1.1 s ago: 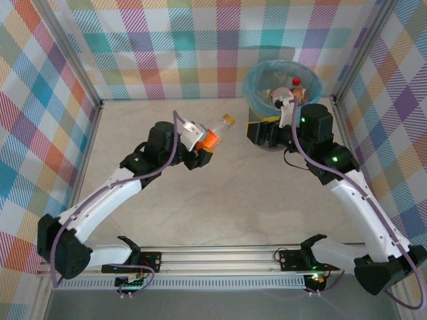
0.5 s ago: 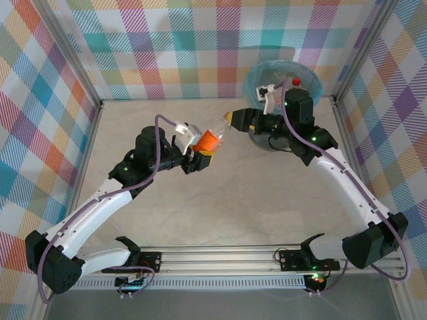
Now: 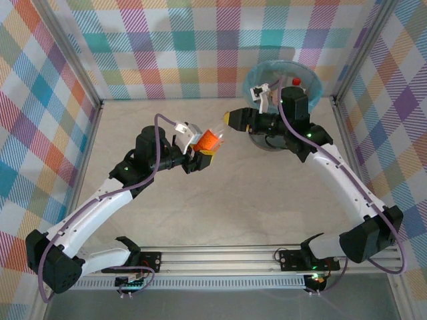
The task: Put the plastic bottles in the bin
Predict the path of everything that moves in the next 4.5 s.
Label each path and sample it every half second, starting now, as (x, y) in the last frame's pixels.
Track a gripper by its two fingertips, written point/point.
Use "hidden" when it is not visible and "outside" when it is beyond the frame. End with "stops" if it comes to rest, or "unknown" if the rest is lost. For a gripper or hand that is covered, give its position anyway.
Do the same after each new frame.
clear bottle with orange label: (211, 136) (218, 116) (235, 99) (258, 86) (278, 75) hidden hidden hidden hidden (278, 89)
robot's left gripper: (205, 141)/(214, 152) (201, 135)/(216, 152) (188, 128)/(208, 147) (187, 134)/(207, 152) (186, 133)/(206, 151) (186, 133)/(206, 151) (160, 126)/(185, 135) (125, 164)/(151, 161) (131, 169)/(154, 167) (139, 161)/(161, 161)
robot's right gripper: (224, 118)/(232, 119) (227, 109)/(232, 109) (253, 58)/(263, 55) (255, 57)/(264, 52) (256, 64)/(271, 54) (256, 73)/(270, 65) (253, 80)/(272, 74) (278, 146)/(304, 140) (278, 165)/(299, 161) (283, 151)/(306, 152)

